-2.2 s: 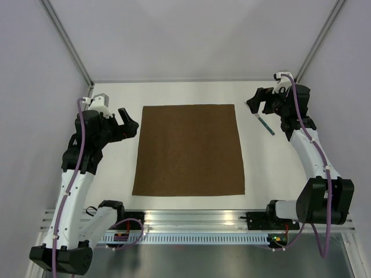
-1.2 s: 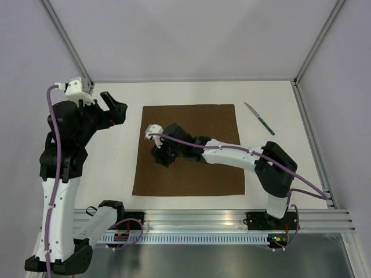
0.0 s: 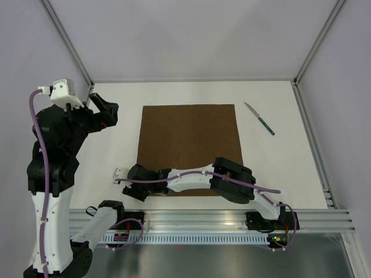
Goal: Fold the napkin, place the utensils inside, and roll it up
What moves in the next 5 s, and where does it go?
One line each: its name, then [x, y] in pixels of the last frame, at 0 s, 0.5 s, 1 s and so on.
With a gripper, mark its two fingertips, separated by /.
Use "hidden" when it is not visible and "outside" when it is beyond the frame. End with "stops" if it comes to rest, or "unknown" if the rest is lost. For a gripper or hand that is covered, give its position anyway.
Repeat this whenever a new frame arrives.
brown cloth napkin: [189, 151] [189, 151] [188, 151] [190, 149] [196, 144] [201, 140] [204, 138] [206, 136] [207, 135] stops
robot's left gripper: [94, 109]/[116, 104] [94, 110]/[116, 104] [94, 111]/[117, 105] [96, 112]/[118, 107] [100, 110]/[121, 105] [104, 108]/[126, 103] [107, 107]/[128, 103] [109, 106]/[130, 102] [112, 106]/[132, 102] [113, 105]/[133, 101] [115, 105]/[135, 101]
robot's right gripper: [134, 196]/[137, 187] [135, 192]/[136, 189] [136, 189]/[136, 189] [135, 174]/[135, 174] [155, 137]/[155, 137] [182, 116]/[182, 116] [199, 108]/[199, 108] [206, 101]/[206, 101] [209, 99]/[209, 99] [214, 96]/[214, 96] [217, 96]/[217, 96]

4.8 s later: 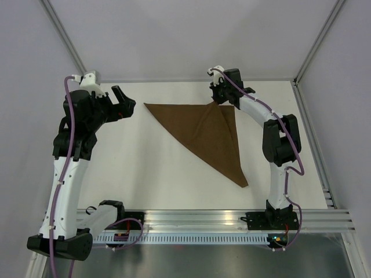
robot's left gripper: [114, 105]/[134, 101] [115, 105]/[135, 101] [116, 105]/[136, 102] [118, 105]/[137, 102] [130, 114]/[146, 109] [150, 116]/[161, 109] [164, 103]/[172, 97] [172, 108]/[180, 103] [172, 108]/[180, 102] [171, 111]/[179, 105] [171, 112]/[178, 106]
robot's right gripper: [214, 97]/[214, 97] [218, 96]/[218, 96] [220, 95]/[220, 95] [220, 97]/[222, 95] [227, 101]/[233, 99] [230, 119]/[236, 116] [245, 151]/[249, 147] [246, 176]/[249, 172] [245, 180]/[248, 177] [243, 181]/[246, 179] [243, 181]/[244, 180]

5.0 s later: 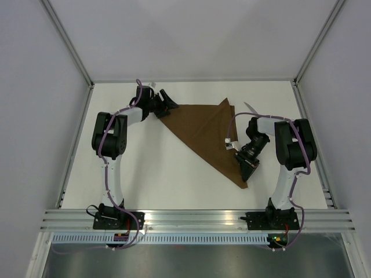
green-handled knife: [259, 119] [259, 119] [259, 119] [259, 119] [259, 119] [259, 119] [259, 119] [260, 118] [257, 122] [251, 117] [225, 120]
robot's left gripper: [171, 112]/[178, 106] [170, 110]/[178, 104] [171, 111]/[178, 105] [171, 111]/[178, 105] [172, 108]/[181, 101] [169, 90]/[178, 85] [165, 100]/[175, 95] [163, 101]/[173, 97] [161, 100]/[171, 96] stops
robot's right gripper: [243, 181]/[244, 180] [244, 181]/[244, 181] [245, 185]/[245, 185] [244, 182]/[246, 179] [248, 145]/[251, 142] [252, 125]/[260, 119] [259, 127]/[267, 122] [267, 124]/[267, 124] [264, 128]/[264, 128] [256, 124]/[256, 124] [233, 125]/[233, 125]

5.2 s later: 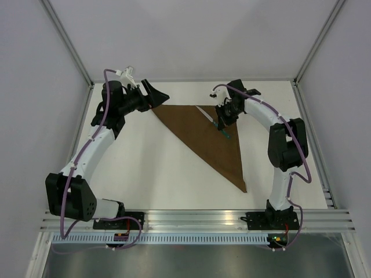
green-handled knife: [213, 122] [191, 127] [188, 134] [188, 139] stops
robot's left gripper: [157, 100]/[168, 96] [154, 100]/[165, 97] [153, 101]/[164, 98] [153, 103]/[165, 100] [153, 104]/[165, 101] [152, 104]/[164, 101] [150, 103]/[163, 100] [154, 93]/[168, 94] [210, 145]/[222, 162] [232, 176]/[235, 195] [240, 178]/[242, 195]
robot's right gripper: [220, 128]/[220, 128] [198, 133]/[198, 133] [195, 142]/[195, 142] [195, 145]/[195, 145] [194, 146]/[194, 146] [194, 147]/[194, 147] [191, 148]/[195, 145] [191, 129]/[197, 125] [255, 100]/[263, 101] [256, 102]/[263, 104] [255, 103]/[263, 104]

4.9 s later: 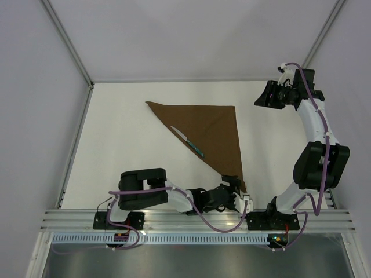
brown cloth napkin: [208, 136] [208, 136] [208, 136] [208, 135] [205, 130] [202, 127] stops
robot's left gripper: [239, 177]/[241, 195] [243, 184]/[244, 194] [244, 189]/[244, 191] [246, 182]/[246, 182] [214, 133]/[214, 133] [191, 127]/[191, 127] [183, 124]/[183, 124] [179, 124]/[179, 124] [176, 126]/[176, 126] [165, 124]/[175, 121] [147, 114]/[154, 109]
robot's right gripper: [256, 103]/[263, 104] [256, 103]/[263, 104] [256, 103]/[263, 104] [256, 103]/[263, 104] [255, 103]/[262, 104] [254, 103]/[261, 105] [250, 104]/[257, 105] [247, 105]/[254, 106] [245, 107]/[252, 108] stops

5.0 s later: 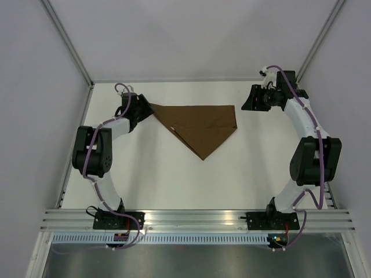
brown cloth napkin: [201, 125] [201, 125] [201, 125] [200, 125] [200, 126] [205, 129] stops
robot's left gripper: [147, 114]/[154, 109] [152, 113]/[157, 109] [154, 111]/[154, 111] [154, 107]/[154, 107] [166, 108]/[166, 108] [192, 131]/[192, 131] [194, 144]/[194, 145] [197, 145]/[200, 148] [201, 148]/[205, 152] [204, 147]/[208, 152] [189, 110]/[196, 113]
robot's right gripper: [242, 108]/[249, 108] [242, 108]/[248, 108] [241, 108]/[248, 109] [228, 114]/[235, 113] [218, 121]/[223, 119] [221, 121]/[227, 119] [222, 124]/[228, 122] [222, 126]/[228, 124] [222, 126]/[228, 124] [223, 129]/[228, 126] [225, 136]/[231, 134]

